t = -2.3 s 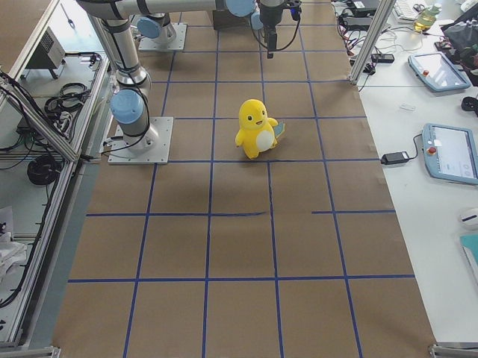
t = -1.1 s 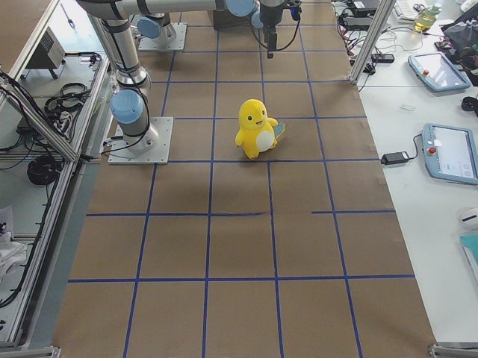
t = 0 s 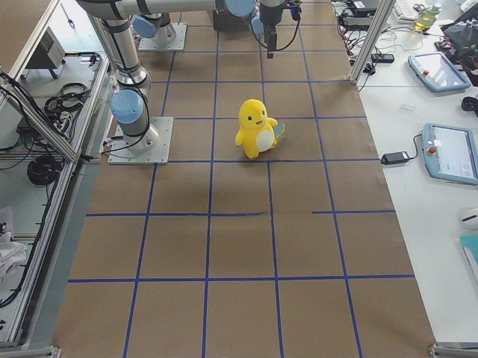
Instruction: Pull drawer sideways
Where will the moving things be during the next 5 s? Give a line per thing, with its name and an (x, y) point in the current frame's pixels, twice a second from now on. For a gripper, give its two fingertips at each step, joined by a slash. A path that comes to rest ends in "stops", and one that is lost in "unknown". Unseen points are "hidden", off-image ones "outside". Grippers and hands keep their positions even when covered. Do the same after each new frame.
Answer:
robot's left gripper: (253, 2)/(252, 6) (254, 4)/(253, 8) (254, 5)/(253, 9) (254, 6)/(253, 10) (254, 6)/(253, 11) outside/(252, 15) outside/(255, 11) outside/(257, 7) outside outside outside

